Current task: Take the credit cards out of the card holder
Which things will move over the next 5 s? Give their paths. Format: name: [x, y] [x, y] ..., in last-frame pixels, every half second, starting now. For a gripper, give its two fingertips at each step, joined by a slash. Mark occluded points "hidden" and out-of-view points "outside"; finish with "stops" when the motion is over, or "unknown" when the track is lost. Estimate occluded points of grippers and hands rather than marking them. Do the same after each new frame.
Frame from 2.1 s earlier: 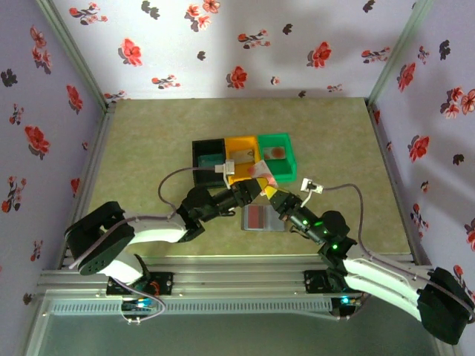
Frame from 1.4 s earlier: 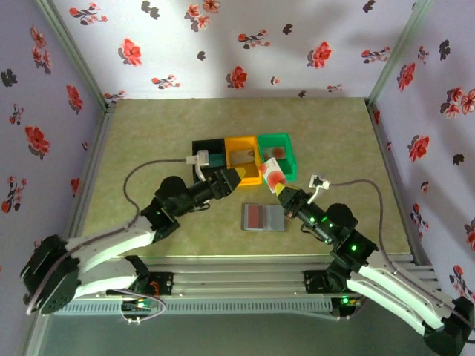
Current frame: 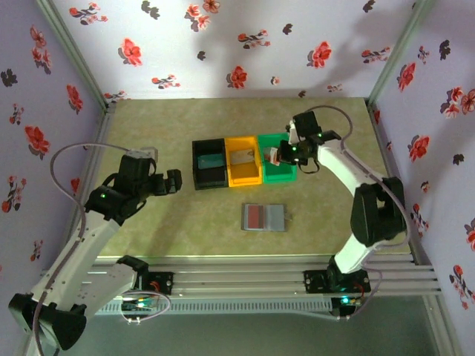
robot's left gripper: [146, 178]/[175, 175] [145, 178]/[174, 176] [145, 178]/[174, 176] [145, 179]/[174, 176] [145, 179]/[174, 176] [145, 179]/[174, 176] [145, 179]/[174, 176] [145, 179]/[174, 177] [145, 179]/[175, 177] [154, 181]/[182, 181] [188, 199]/[214, 202]
robot's right gripper: [279, 159]/[279, 159] [275, 154]/[276, 154] [275, 153]/[275, 153] [274, 152]/[274, 152] [275, 152]/[278, 152] [277, 151]/[279, 151] [276, 150]/[280, 151] [275, 149]/[282, 149] [277, 143]/[285, 143] [268, 151]/[276, 153] [270, 199]/[277, 201]

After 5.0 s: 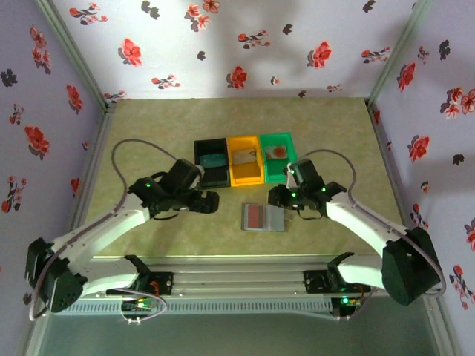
robot's left gripper: [187, 199]/[214, 202] [224, 210]/[250, 210] [240, 212]/[265, 210] [248, 220]/[272, 215] [248, 222]/[272, 217] [247, 223]/[272, 219] [247, 223]/[272, 218] [249, 221]/[273, 217] [250, 221]/[274, 217] [253, 220]/[277, 216] [249, 220]/[274, 216]
robot's right gripper: [270, 198]/[276, 200] [278, 215]/[285, 217] [281, 219]/[285, 221] stops

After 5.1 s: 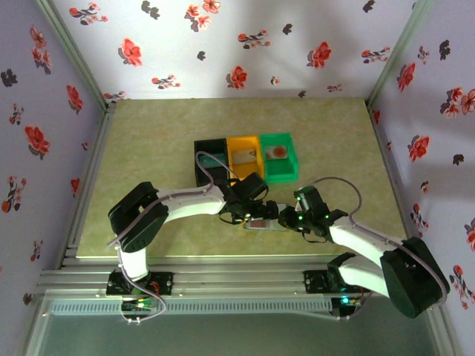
grey card holder: [265, 217] [265, 217] [267, 216] [267, 216] [268, 215] [269, 215] [270, 214] [271, 214] stops
robot's left gripper: [249, 220]/[274, 217] [250, 221]/[275, 218] [253, 221]/[278, 217] [256, 220]/[280, 215] [256, 220]/[280, 214] [257, 219]/[281, 213] [262, 216]/[282, 211] [267, 213]/[284, 208] [278, 211]/[295, 206] [281, 210]/[299, 205] [255, 213]/[275, 206]
robot's right gripper: [280, 219]/[284, 220] [280, 219]/[284, 220] [280, 218]/[284, 220] [280, 219]/[284, 220] [279, 218]/[283, 220] [280, 218]/[283, 220] [280, 218]/[283, 220] [281, 219]/[284, 221] [287, 221]/[292, 223] [292, 221]/[297, 223] [294, 224]/[299, 226]

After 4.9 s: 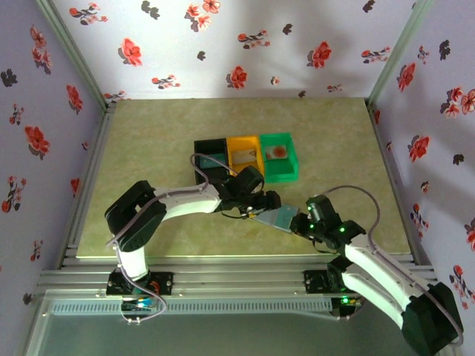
teal credit card: [284, 217] [284, 217] [284, 217] [284, 217] [284, 217] [284, 217] [284, 217] [284, 216] [283, 216] [279, 216] [272, 216]
robot's left gripper: [260, 213]/[278, 206] [256, 208]/[274, 202] [270, 209]/[282, 205] [275, 213]/[283, 210] [275, 215]/[282, 213] [276, 216]/[283, 215] [277, 215]/[282, 215] [279, 215]/[280, 215] [278, 215]/[278, 215] [273, 216]/[273, 216] [264, 215]/[264, 214]
robot's right gripper: [293, 224]/[298, 226] [292, 219]/[295, 221] [294, 218]/[295, 218] [295, 220]/[296, 220] [295, 220]/[296, 220] [295, 220]/[296, 220] [295, 219]/[295, 219] [295, 219]/[296, 219] [295, 218]/[296, 219] [295, 218]/[295, 218] [291, 218]/[291, 219]

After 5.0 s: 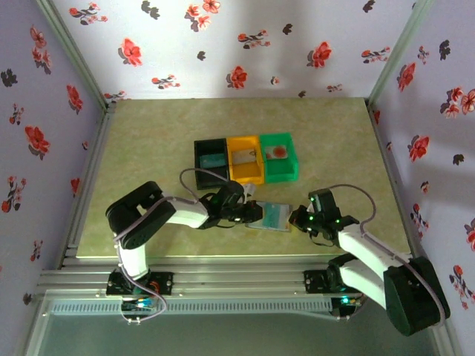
teal credit card: [272, 216] [267, 212] [266, 214] [263, 211] [260, 209] [257, 207] [258, 208] [260, 208] [260, 205] [253, 216] [240, 232]
robot's left gripper: [264, 214]/[264, 214] [260, 211]/[261, 211] [259, 213]/[259, 213] [251, 216]/[252, 216] [248, 213]/[248, 213] [249, 207]/[250, 207] [251, 209]/[251, 209] [252, 208]/[252, 207] [253, 207]/[253, 207] [228, 187]/[243, 193] [225, 215]/[238, 224]
robot's right gripper: [291, 218]/[291, 219] [288, 215]/[288, 216] [276, 211]/[277, 211] [275, 210]/[275, 210] [276, 209]/[276, 209] [270, 204]/[276, 206] [264, 202]/[270, 204] [259, 205]/[264, 207] [261, 205]/[261, 205] [255, 215]/[255, 215] [241, 231]/[241, 231]

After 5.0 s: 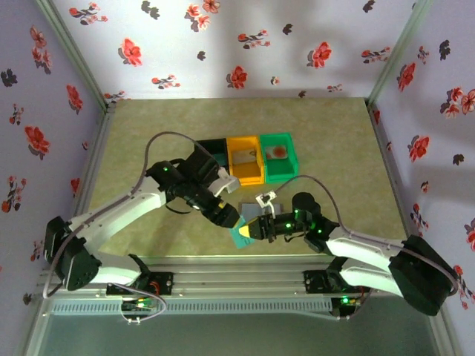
teal credit card: [240, 232] [239, 237] [238, 242] [220, 195] [210, 166] [209, 158] [211, 157] [212, 157] [214, 155] [212, 159] hidden
robot's left gripper: [225, 215]/[238, 224] [233, 228]/[238, 233] [235, 233]/[236, 233] [218, 188]/[218, 188] [204, 165]/[205, 165] [206, 153]/[206, 152] [210, 150]/[210, 150] [211, 151]/[212, 151] [209, 148]/[214, 144] [203, 139]/[213, 132] [225, 161]/[239, 156]
robot's right gripper: [241, 231]/[241, 230] [239, 238]/[239, 238] [240, 241]/[240, 236] [260, 214]/[271, 203] [267, 209]/[282, 201] [264, 211]/[279, 203] [263, 213]/[277, 205] [262, 215]/[275, 207] [261, 215]/[273, 207] [261, 215]/[274, 206] [267, 213]/[284, 214]

